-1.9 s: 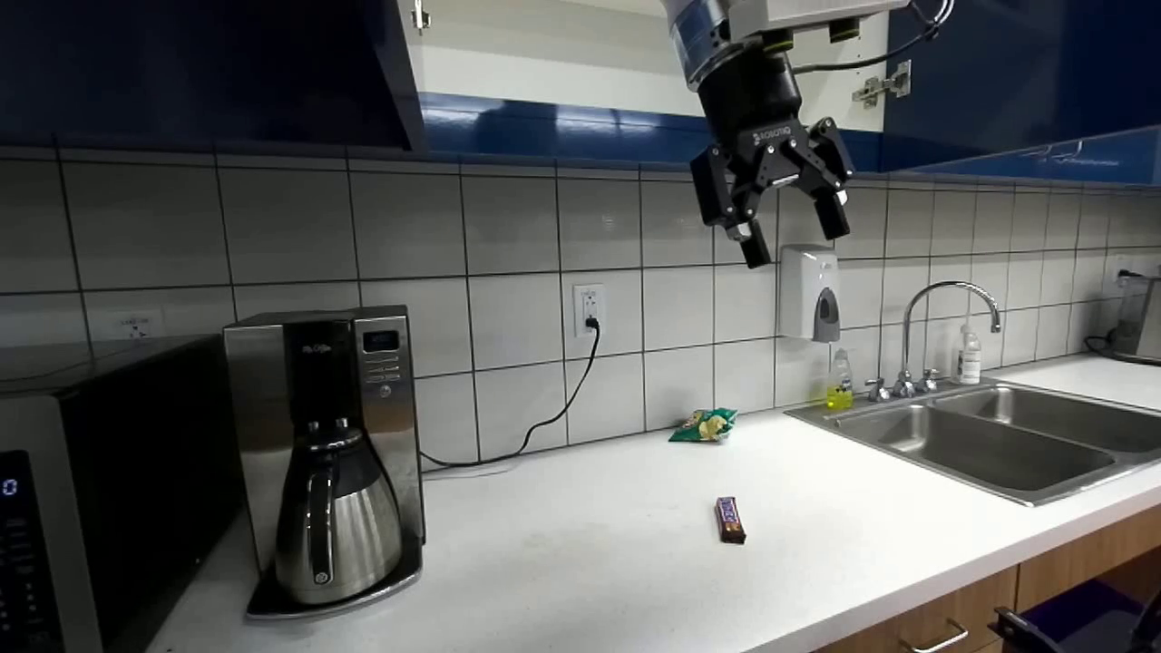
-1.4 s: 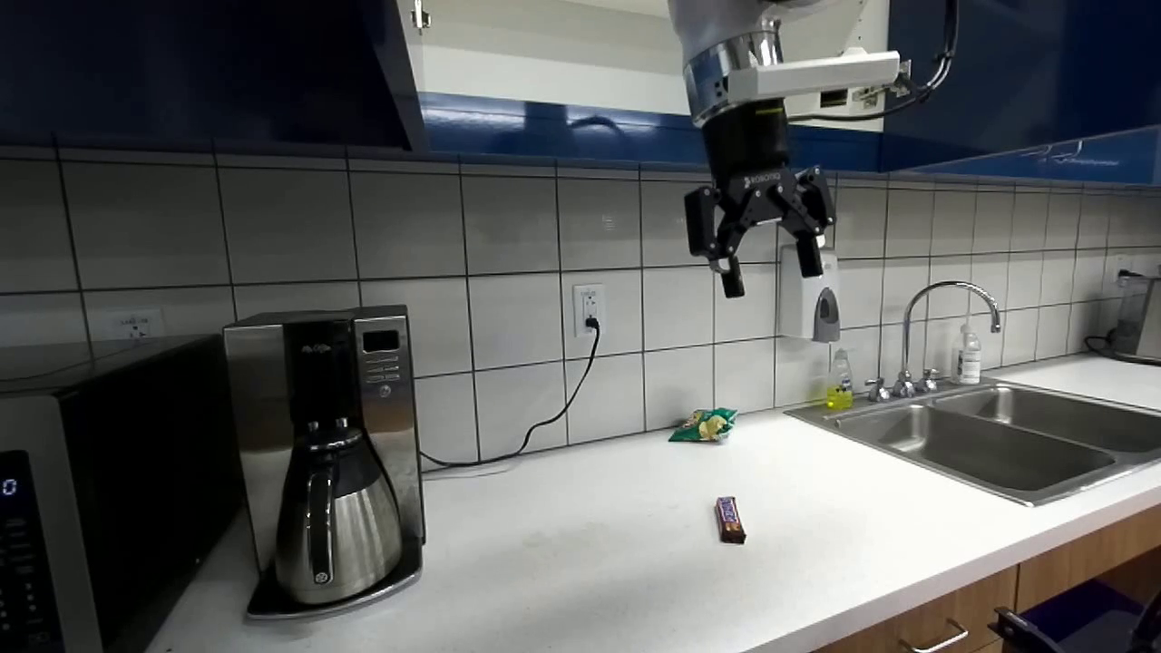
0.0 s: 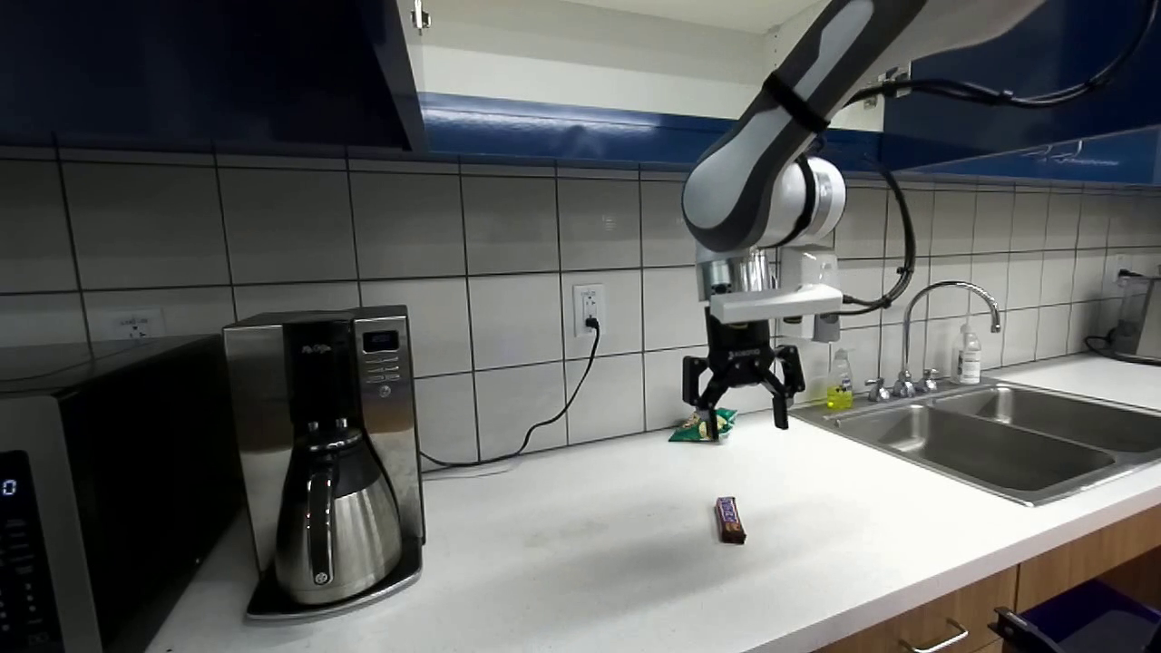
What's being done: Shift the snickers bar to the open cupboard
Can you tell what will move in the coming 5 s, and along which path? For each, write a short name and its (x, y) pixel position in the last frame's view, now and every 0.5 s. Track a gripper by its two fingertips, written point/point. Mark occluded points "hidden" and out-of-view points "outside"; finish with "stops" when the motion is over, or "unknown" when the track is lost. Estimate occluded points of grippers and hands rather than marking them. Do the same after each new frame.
Snickers bar: (729, 521) (729, 521) (729, 521) (729, 521) (729, 521) (729, 521) (729, 521) (728, 521) (727, 521) (721, 517) (710, 497)
gripper: (778, 427)/(717, 438) (782, 464)/(723, 473) (775, 482)/(717, 489) (764, 496)/(707, 501) (757, 504)/(701, 508) (757, 505)/(702, 508) (759, 514)/(704, 517) (748, 520)/(716, 521) (740, 521)/(719, 521) (734, 520)/(713, 520) (720, 497)/(699, 499)

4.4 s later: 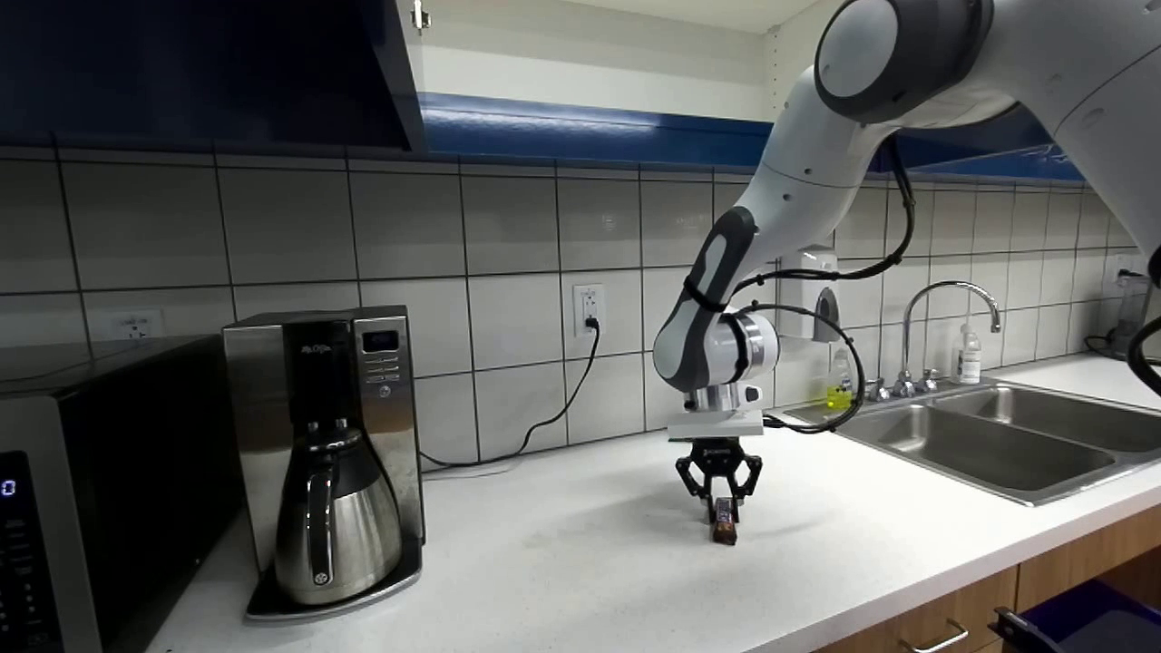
Snickers bar: (724, 521) (710, 502) (716, 477) (723, 455) (730, 433) (719, 358) (706, 276) (694, 201) (684, 128) (672, 79) (660, 76)
gripper: (737, 521)/(716, 521) (721, 502)/(700, 504) (727, 475)/(705, 479) (737, 463)/(714, 469) (740, 434)/(716, 441) (730, 366)/(704, 373) (712, 275)/(686, 281) (697, 186)/(670, 190) (694, 99)/(667, 103) (677, 77)/(652, 82) (664, 73)/(641, 78)

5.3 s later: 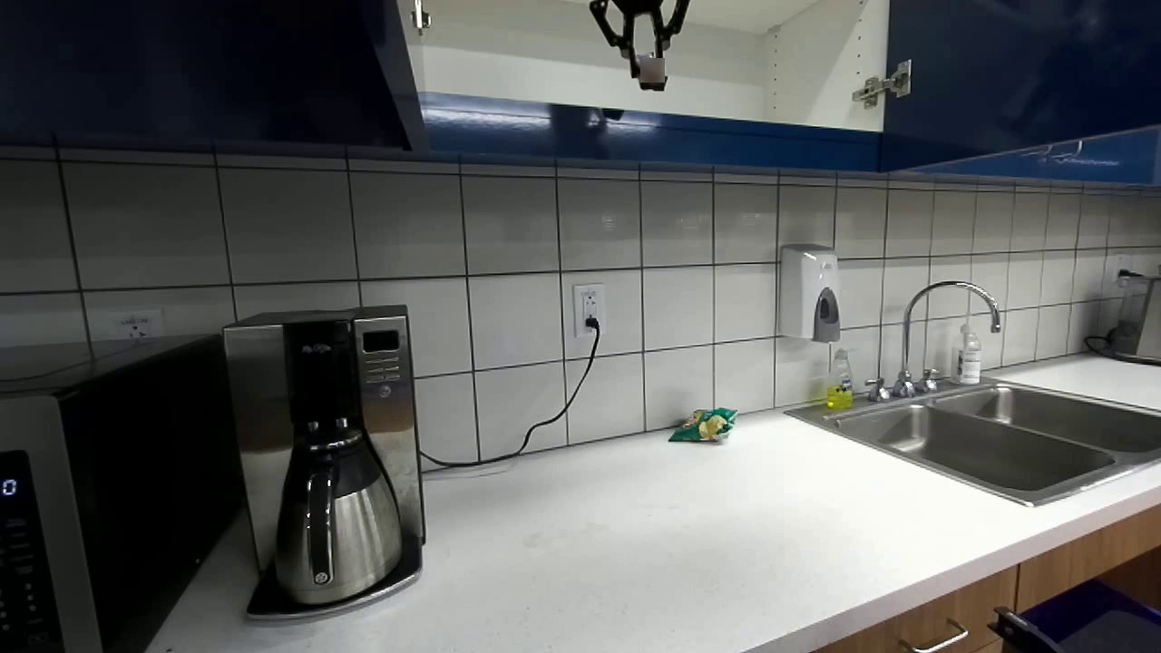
Snickers bar: (651, 74) (635, 86) (631, 91) (628, 101) stops
gripper: (658, 72)/(635, 77) (643, 83)/(621, 87) (639, 88)/(618, 92) (636, 101)/(616, 104) (643, 102)/(607, 109) (653, 90)/(599, 100) (649, 67)/(593, 76) (667, 33)/(605, 45) outside/(633, 14) (750, 35)/(676, 64) (779, 142)/(715, 176)

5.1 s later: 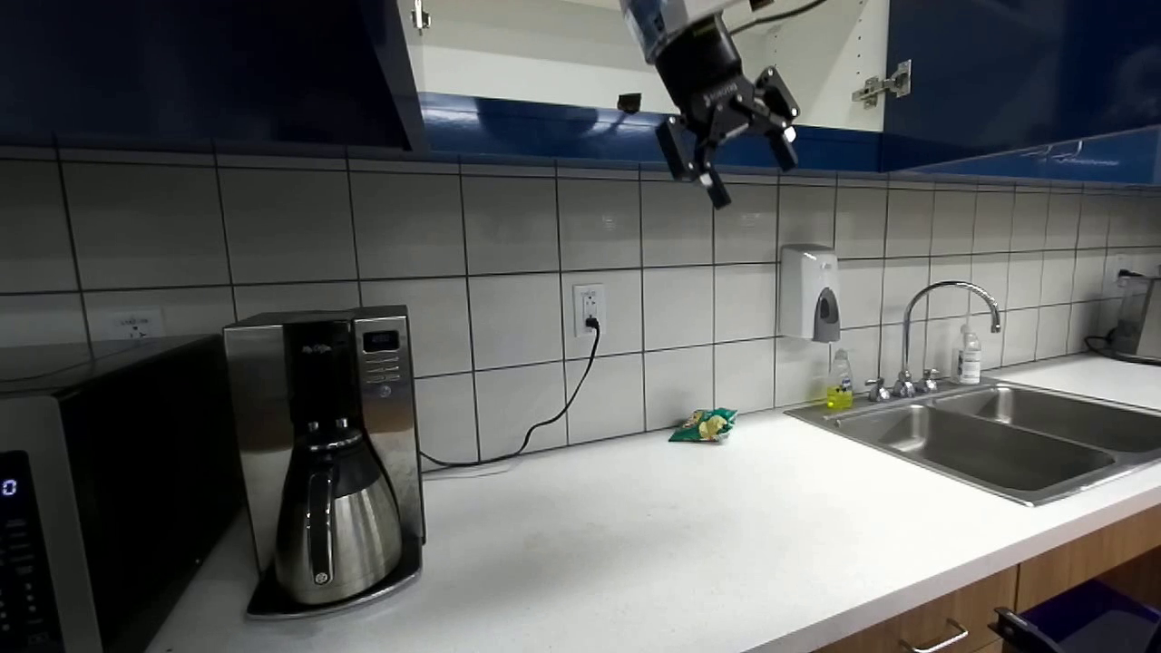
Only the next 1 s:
gripper: (786, 172)/(727, 206) (794, 265)/(750, 297) (794, 316)/(749, 344)

